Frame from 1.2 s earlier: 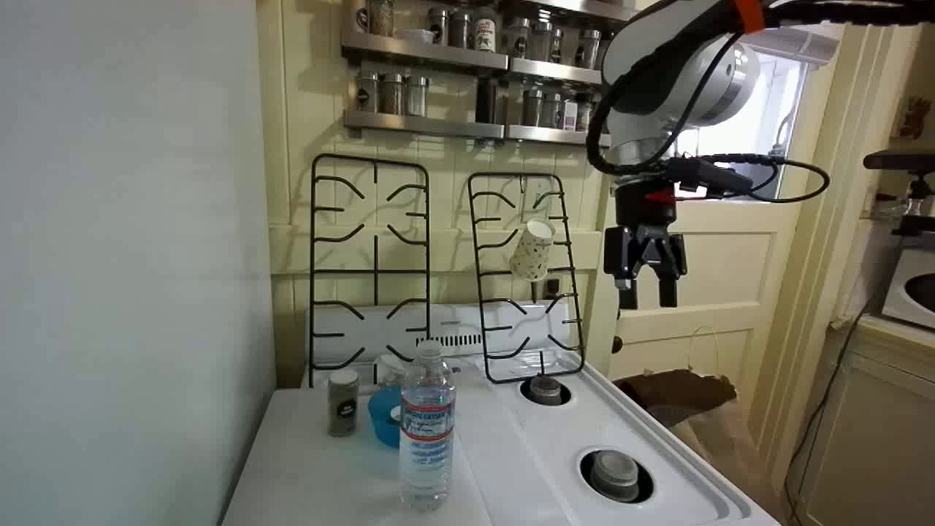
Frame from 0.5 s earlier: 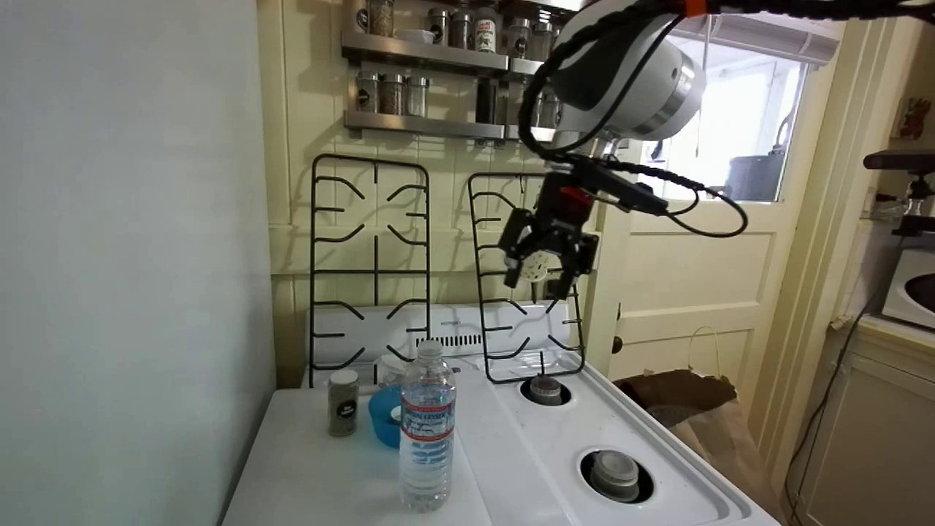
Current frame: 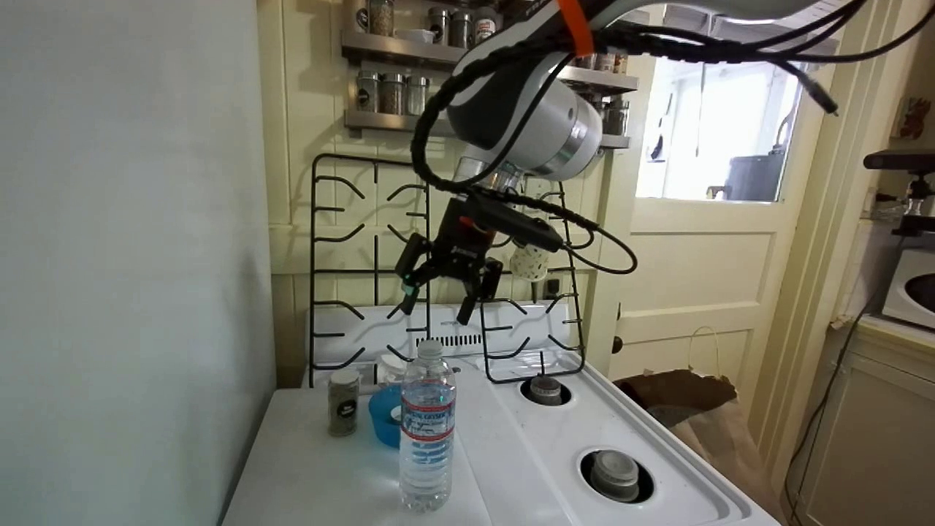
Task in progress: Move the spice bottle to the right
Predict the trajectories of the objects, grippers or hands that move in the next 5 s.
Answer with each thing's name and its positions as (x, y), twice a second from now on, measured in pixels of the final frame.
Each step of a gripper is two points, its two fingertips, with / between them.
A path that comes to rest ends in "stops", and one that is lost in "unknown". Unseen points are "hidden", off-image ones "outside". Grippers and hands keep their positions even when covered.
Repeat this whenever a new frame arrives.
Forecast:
glass spice bottle with black label: (342, 403) (342, 403) (342, 403) (342, 403) (342, 403) (342, 403) (340, 403) (339, 403) (345, 378) (371, 355) (448, 356)
gripper: (460, 323)/(409, 314) (422, 338)/(370, 333) (420, 337)/(368, 332) (376, 359)/(319, 357) (371, 372)/(314, 376) (361, 379)/(308, 385) (358, 382)/(320, 387) (354, 385)/(325, 389) (359, 362)/(330, 365) (378, 335)/(350, 336) (465, 344)/(440, 343)

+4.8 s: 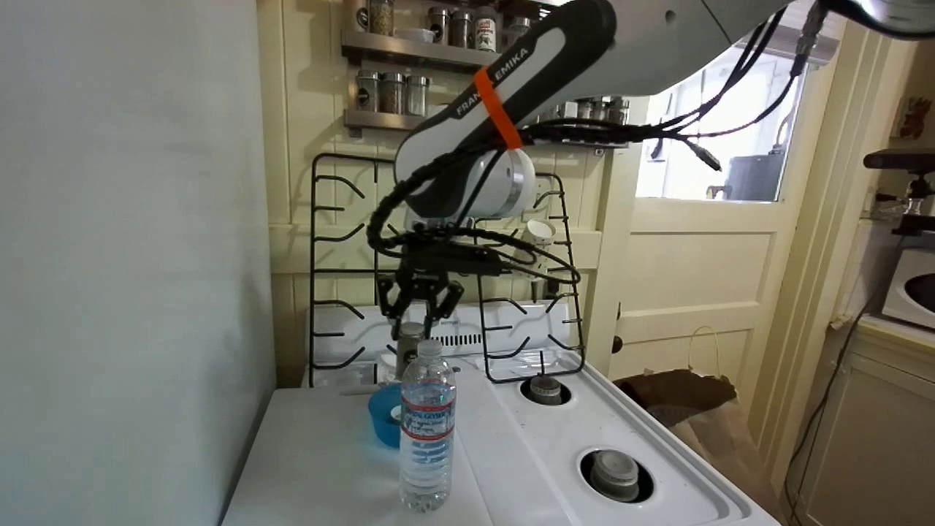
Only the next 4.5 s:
glass spice bottle with black label: (409, 352) (502, 362) (529, 382) (550, 393) (555, 391) (553, 398) (557, 406) stops
gripper: (423, 338)/(396, 338) (515, 348)/(489, 346) (547, 373)/(520, 369) (564, 381)/(537, 376) (569, 379)/(543, 374) (568, 389)/(543, 382) (572, 396)/(545, 388) (586, 391)/(539, 376) (573, 357)/(527, 336) unknown

